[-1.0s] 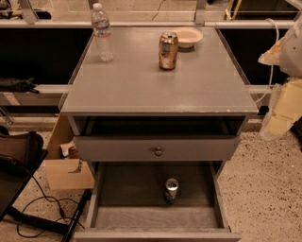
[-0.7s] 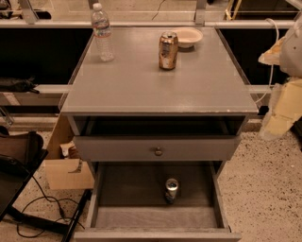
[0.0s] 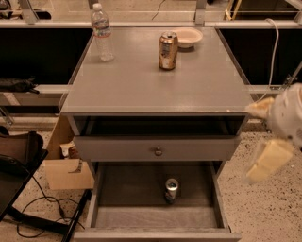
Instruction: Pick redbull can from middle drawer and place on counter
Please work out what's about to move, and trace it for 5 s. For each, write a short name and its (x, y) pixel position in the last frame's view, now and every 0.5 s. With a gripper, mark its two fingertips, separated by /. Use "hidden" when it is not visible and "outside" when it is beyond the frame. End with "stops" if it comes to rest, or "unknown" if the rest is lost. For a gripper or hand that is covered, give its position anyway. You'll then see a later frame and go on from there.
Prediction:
robot gripper: (245, 109)/(246, 180) (226, 147)/(220, 210) (215, 162)/(207, 219) (210, 165)/(200, 217) (202, 167)/(193, 215) (193, 168)/(186, 213) (184, 169)/(179, 211) (173, 172)/(169, 208) (167, 180)/(164, 198) (166, 180)/(164, 194) (168, 177)/(165, 190)

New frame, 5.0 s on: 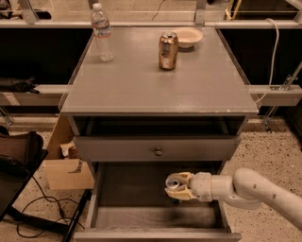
redbull can: (174, 190) (180, 175) (187, 145) (193, 94) (199, 67) (204, 56) (208, 62) (211, 66) stops
robot gripper: (168, 177)/(165, 190) (172, 158)/(169, 171) (178, 125)/(175, 138) (185, 71)/(181, 83) (194, 45)/(188, 56) (202, 35)/(194, 44) (208, 42)/(198, 51) (212, 47)/(202, 56) (214, 48)/(203, 57) (217, 48)/(200, 59) (227, 47)/(194, 65)

